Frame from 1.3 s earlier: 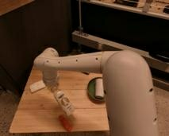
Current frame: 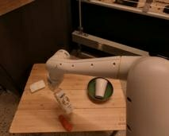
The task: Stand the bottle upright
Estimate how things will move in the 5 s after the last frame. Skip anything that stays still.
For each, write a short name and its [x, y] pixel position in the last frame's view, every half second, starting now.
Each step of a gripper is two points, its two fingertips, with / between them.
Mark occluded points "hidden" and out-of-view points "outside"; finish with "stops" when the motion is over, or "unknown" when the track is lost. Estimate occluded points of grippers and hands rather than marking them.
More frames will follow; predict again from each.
clear plastic bottle: [63, 100] [62, 99] [62, 98] [62, 96] [63, 94] [62, 93] [62, 93] [63, 93] [64, 94] stops
robot's right gripper: [54, 89]/[52, 90] [55, 86]/[50, 91] [55, 85]/[50, 90] [56, 83]/[51, 88] [56, 81]/[51, 86] [55, 81]/[51, 86] [56, 79]/[50, 88] [56, 79]/[50, 88] [58, 78]/[49, 90] [57, 79]/[50, 89] [59, 76]/[49, 91]

